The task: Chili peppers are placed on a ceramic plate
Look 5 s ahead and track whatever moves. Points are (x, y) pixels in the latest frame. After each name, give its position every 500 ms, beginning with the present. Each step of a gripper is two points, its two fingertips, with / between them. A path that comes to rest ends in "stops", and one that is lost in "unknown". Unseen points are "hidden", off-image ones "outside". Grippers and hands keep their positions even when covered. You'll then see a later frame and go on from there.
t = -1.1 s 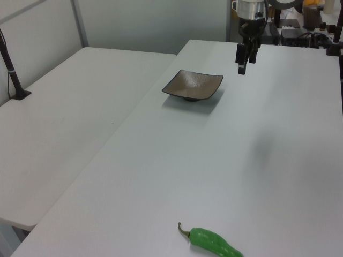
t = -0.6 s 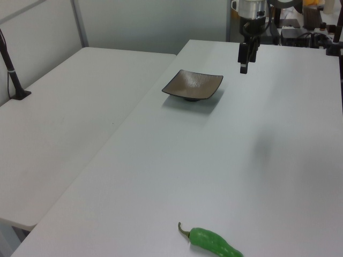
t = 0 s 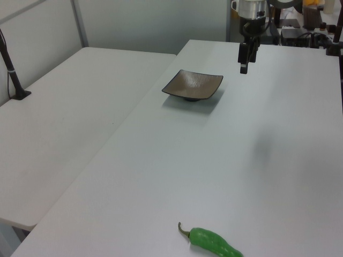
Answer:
green chili pepper: (213, 243) (213, 243) (213, 243) (213, 243) (213, 243) (213, 243) (213, 243) (212, 244) (208, 240) (221, 199) (238, 137)
gripper: (252, 63)/(244, 74) (238, 74)/(229, 83) (219, 98)/(209, 106) (202, 124)/(188, 130) (209, 168)/(195, 179) (223, 208)/(211, 226) (218, 227)/(204, 247) (209, 242)/(201, 253) (204, 240)/(197, 248) (212, 207)/(208, 216) (238, 139)/(238, 147)

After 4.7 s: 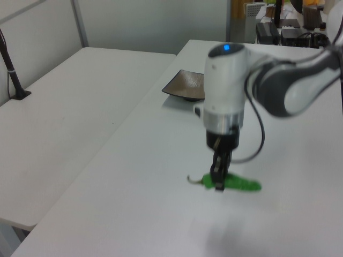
green chili pepper: (228, 182) (243, 114) (240, 76) (218, 73) (203, 74) (197, 70) (197, 81) (197, 87) stops
gripper: (222, 185)/(218, 194) (243, 115)/(243, 122) (238, 76)/(237, 81) (214, 72)/(211, 76) (196, 72)/(193, 76) (195, 68)/(191, 72) (197, 71)/(191, 77) (199, 66)/(189, 76) (212, 63)/(202, 73) (232, 54)/(223, 63) (249, 54)/(243, 63)

